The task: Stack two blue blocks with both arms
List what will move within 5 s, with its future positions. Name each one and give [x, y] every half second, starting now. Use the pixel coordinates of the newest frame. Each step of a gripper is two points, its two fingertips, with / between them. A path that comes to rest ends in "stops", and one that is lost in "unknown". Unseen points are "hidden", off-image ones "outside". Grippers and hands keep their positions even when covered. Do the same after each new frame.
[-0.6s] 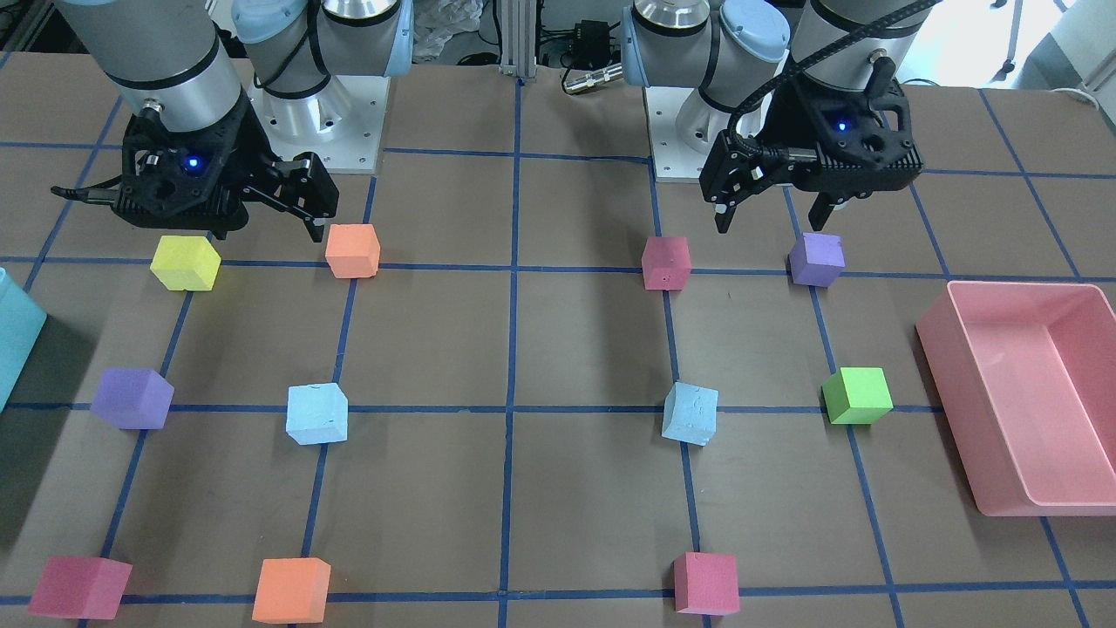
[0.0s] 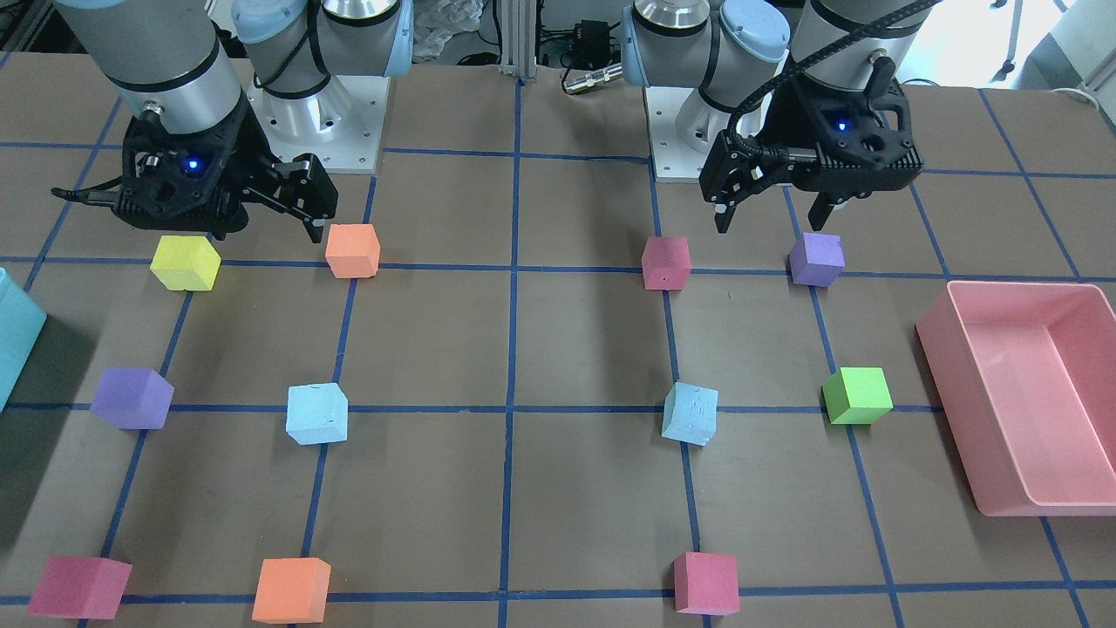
light blue block: [317, 413] [317, 413] [317, 413] [317, 413] [317, 413] [317, 413] [317, 413] [325, 416] [384, 440] [444, 464] [497, 485]
robot's left gripper: [808, 227]/[723, 230] [809, 227]/[723, 230] [808, 228]/[723, 230] [808, 229]/[722, 231] [791, 245]/[708, 246] [776, 286]/[696, 278] [772, 361]/[693, 351] [750, 398]/[678, 390] [732, 411]/[666, 403] [720, 406]/[660, 399] [709, 411]/[671, 407]
robot's right gripper: [317, 238]/[230, 235] [319, 241]/[231, 238] [322, 271]/[238, 269] [320, 355]/[241, 355] [338, 395]/[265, 402] [345, 407]/[275, 414] [348, 414]/[285, 420] [339, 418]/[297, 422] [367, 453]/[322, 453] [470, 491]/[429, 485] [517, 486]/[477, 480]

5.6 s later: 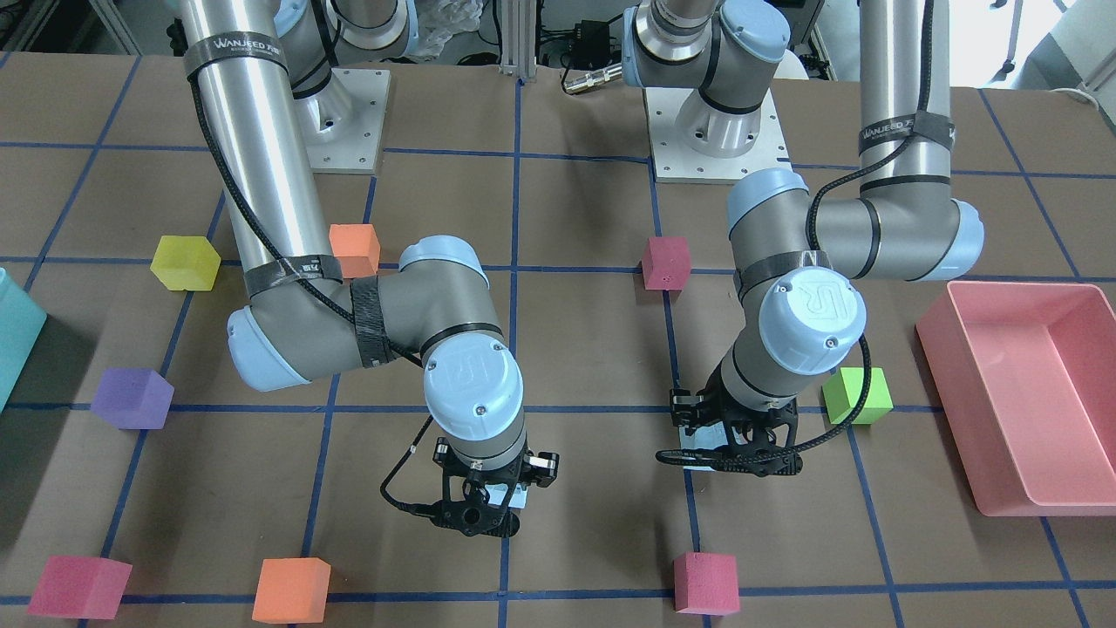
light blue block: [708, 438] [711, 441] [665, 453] [614, 465] [537, 467] [502, 465] stops
robot's left gripper: [728, 431]/[690, 429] [732, 435]/[696, 434] [721, 434]/[685, 434] [652, 449]/[613, 448] [555, 459]/[517, 458] [523, 454]/[486, 453] [522, 457]/[485, 455] [541, 457]/[467, 453] [670, 397]/[584, 385] [786, 280]/[698, 273] [794, 260]/[706, 254]
robot's right gripper: [523, 481]/[484, 475] [534, 481]/[469, 471] [483, 472]/[411, 459] [363, 384]/[281, 372] [325, 302]/[241, 291] [306, 277]/[221, 263] [310, 263]/[224, 250] [313, 244]/[229, 232] stops

